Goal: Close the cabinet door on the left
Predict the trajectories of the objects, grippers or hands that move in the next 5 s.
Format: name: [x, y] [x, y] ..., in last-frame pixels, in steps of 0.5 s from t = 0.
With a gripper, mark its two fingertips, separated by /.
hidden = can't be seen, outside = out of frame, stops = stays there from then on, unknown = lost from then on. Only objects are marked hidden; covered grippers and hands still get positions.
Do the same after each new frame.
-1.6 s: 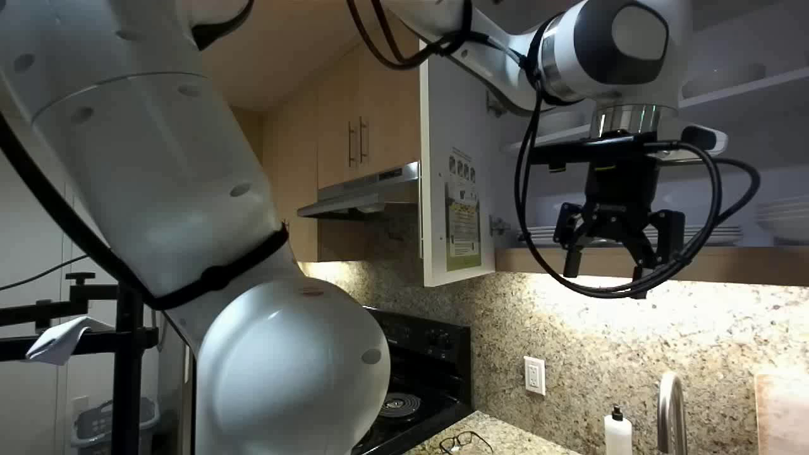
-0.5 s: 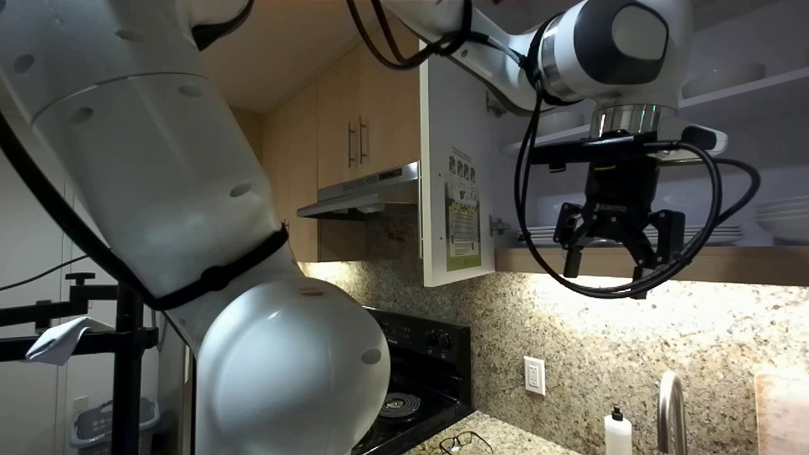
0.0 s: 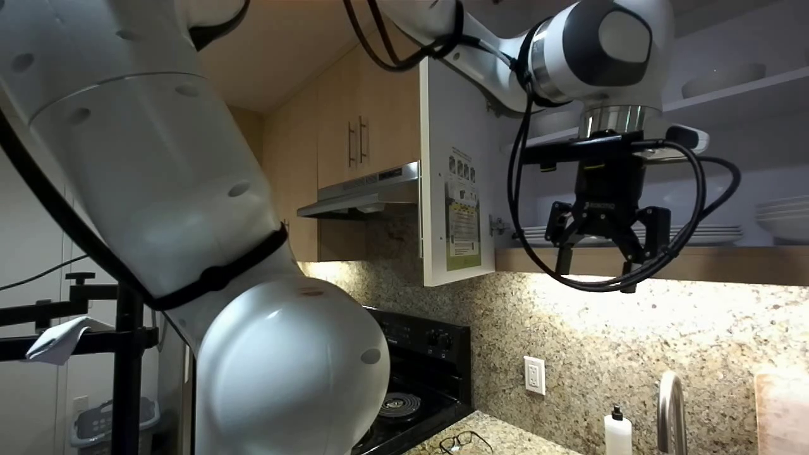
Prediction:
gripper: [624, 293]/[565, 276] [603, 266]/[546, 258] [573, 229]/[530, 230] [539, 184]/[524, 190] [518, 141]/[515, 144] [491, 133]/[488, 135] [459, 146]/[456, 148] [430, 145]/[428, 148] [419, 142]/[416, 144] [421, 145]/[418, 147] [420, 148]/[418, 151]

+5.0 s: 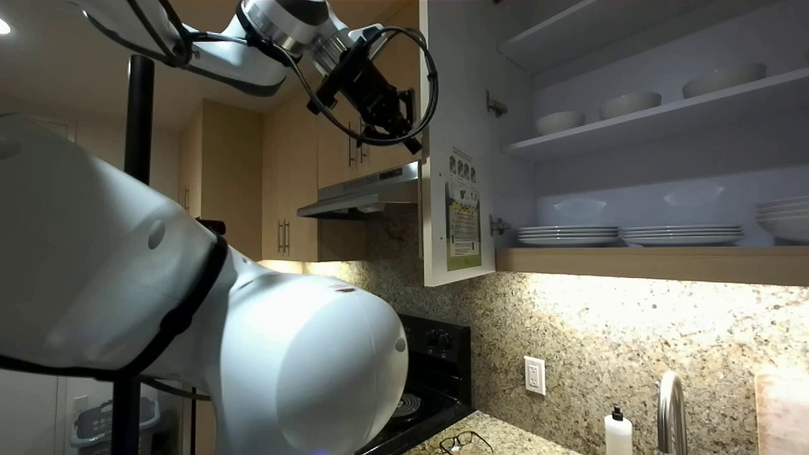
wooden cabinet door with white inner face: [459, 136] [459, 136] [459, 136] [465, 136] [477, 135] [504, 133] [528, 133] [543, 132] [558, 132] [564, 131] [566, 131]
gripper: [420, 148]/[418, 151] [413, 150]/[411, 153] [419, 142]/[417, 144] [434, 138]/[431, 140] [460, 128]/[458, 130] [508, 119]/[505, 121] [554, 129]/[551, 130] [589, 131]/[586, 133] [603, 132]/[601, 133] [615, 141]/[612, 142] [619, 148]/[616, 149]

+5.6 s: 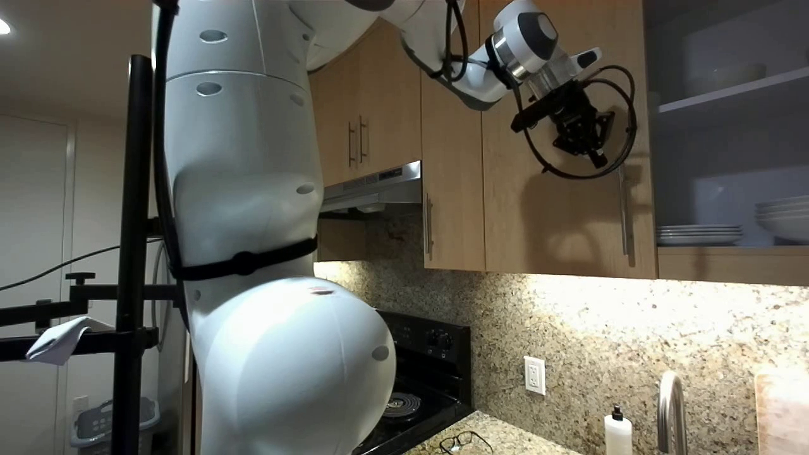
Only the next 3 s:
gripper: [605, 164]/[602, 165] [584, 187]/[581, 188] [576, 252]/[573, 252] [569, 284]/[565, 284] [580, 281]/[549, 280] [607, 270]/[541, 272] [625, 268]/[550, 272]

